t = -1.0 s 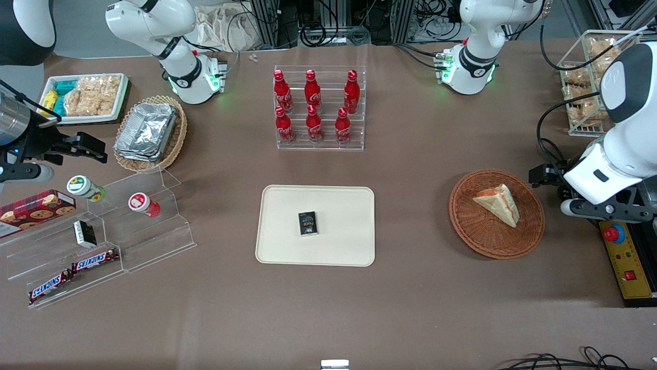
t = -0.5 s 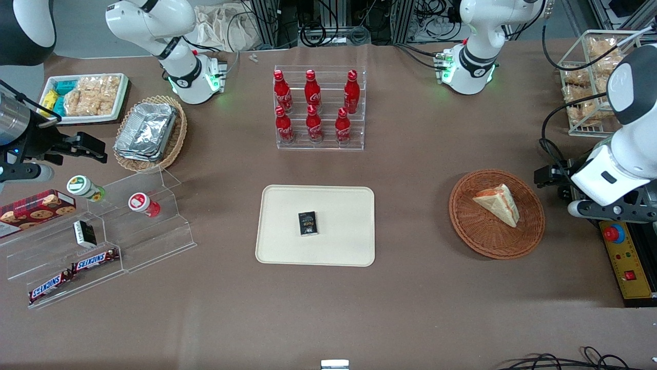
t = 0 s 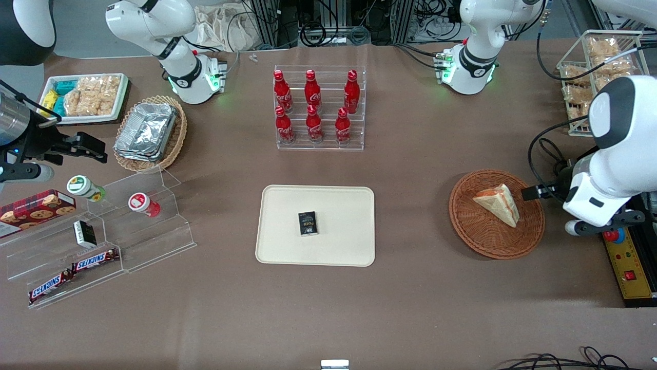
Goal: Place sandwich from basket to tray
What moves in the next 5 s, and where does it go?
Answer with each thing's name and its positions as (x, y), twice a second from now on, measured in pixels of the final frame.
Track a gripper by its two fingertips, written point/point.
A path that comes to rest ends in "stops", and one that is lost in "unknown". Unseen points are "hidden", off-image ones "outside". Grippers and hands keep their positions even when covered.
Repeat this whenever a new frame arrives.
gripper: (528, 201)/(565, 193) (514, 214)/(539, 193) (504, 207)/(525, 186) (504, 203)/(524, 182) (497, 213)/(514, 191) (498, 218)/(505, 205) (511, 221)/(514, 215) (487, 238)/(492, 233) (401, 232)/(407, 229) (371, 232)/(377, 231) (358, 235)/(366, 235)

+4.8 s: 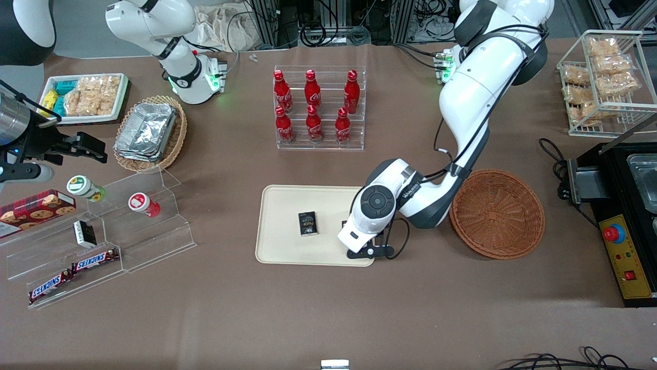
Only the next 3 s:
gripper: (360, 234)/(366, 233) (351, 239)/(368, 237) (348, 242)/(376, 238) (393, 238)/(425, 229) (434, 207)/(469, 197) (527, 168)/(568, 166) (531, 168)/(572, 168)

